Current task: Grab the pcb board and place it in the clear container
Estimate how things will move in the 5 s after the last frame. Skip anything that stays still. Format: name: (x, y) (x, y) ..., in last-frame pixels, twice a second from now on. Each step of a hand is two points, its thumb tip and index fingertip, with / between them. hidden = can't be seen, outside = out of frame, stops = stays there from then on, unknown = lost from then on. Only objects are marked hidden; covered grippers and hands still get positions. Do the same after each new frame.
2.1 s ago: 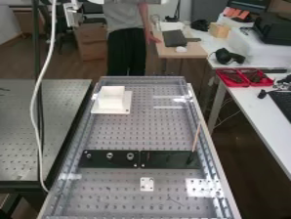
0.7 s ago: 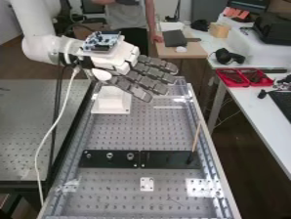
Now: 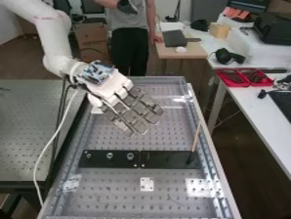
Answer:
five-fingered robot hand: (145, 108)/(161, 113) (138, 119)/(148, 122) (140, 131)/(150, 136) (140, 139)/(149, 144) (141, 144)/(149, 148) (142, 147)/(149, 151) (143, 150)/(149, 154) (142, 154)/(148, 158) (142, 156)/(148, 161) (143, 157)/(148, 163) (146, 159)/(150, 165)
human hand, black glove on the left: (130, 2)/(137, 12) (130, 5)/(138, 19) (133, 9)/(140, 22) (135, 13)/(141, 26) (136, 15)/(142, 28) (136, 16)/(142, 30) (137, 18)/(143, 31) (137, 20)/(143, 33) (137, 20)/(142, 33) stops

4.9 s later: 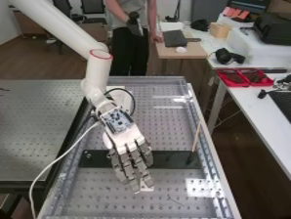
five-fingered robot hand: (145, 159)/(150, 165) (146, 159)/(150, 164) (146, 159)/(149, 162) (146, 158)/(150, 161) (147, 157)/(150, 161) (147, 157)/(151, 160) (148, 151)/(152, 154) (159, 115)/(164, 116) (173, 86)/(179, 83) (178, 73)/(184, 70) (174, 89)/(184, 85)
human hand, black glove on the left: (138, 22)/(142, 36) (138, 21)/(142, 35) (138, 21)/(142, 35) (138, 21)/(143, 35) (138, 21)/(143, 35) (139, 21)/(143, 35) (139, 13)/(145, 27) (142, 3)/(148, 13) (146, 2)/(152, 8) (146, 3)/(153, 10) (144, 7)/(152, 16)

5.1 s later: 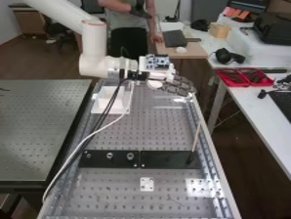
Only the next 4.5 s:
five-fingered robot hand: (174, 92)/(184, 88) (165, 97)/(190, 87) (169, 80)/(192, 74) (161, 42)/(186, 36) (158, 39)/(182, 32) (156, 36)/(181, 30) (155, 35)/(180, 28) (155, 33)/(180, 26) (155, 32)/(180, 25) (153, 31)/(178, 26)
human hand, black glove on the left: (143, 8)/(152, 17) (142, 6)/(151, 16) (141, 0)/(148, 3) outside outside outside outside outside outside outside
human hand, bare on the right: (152, 44)/(162, 43) (152, 44)/(162, 43) (165, 41)/(175, 38) outside outside outside outside outside outside outside

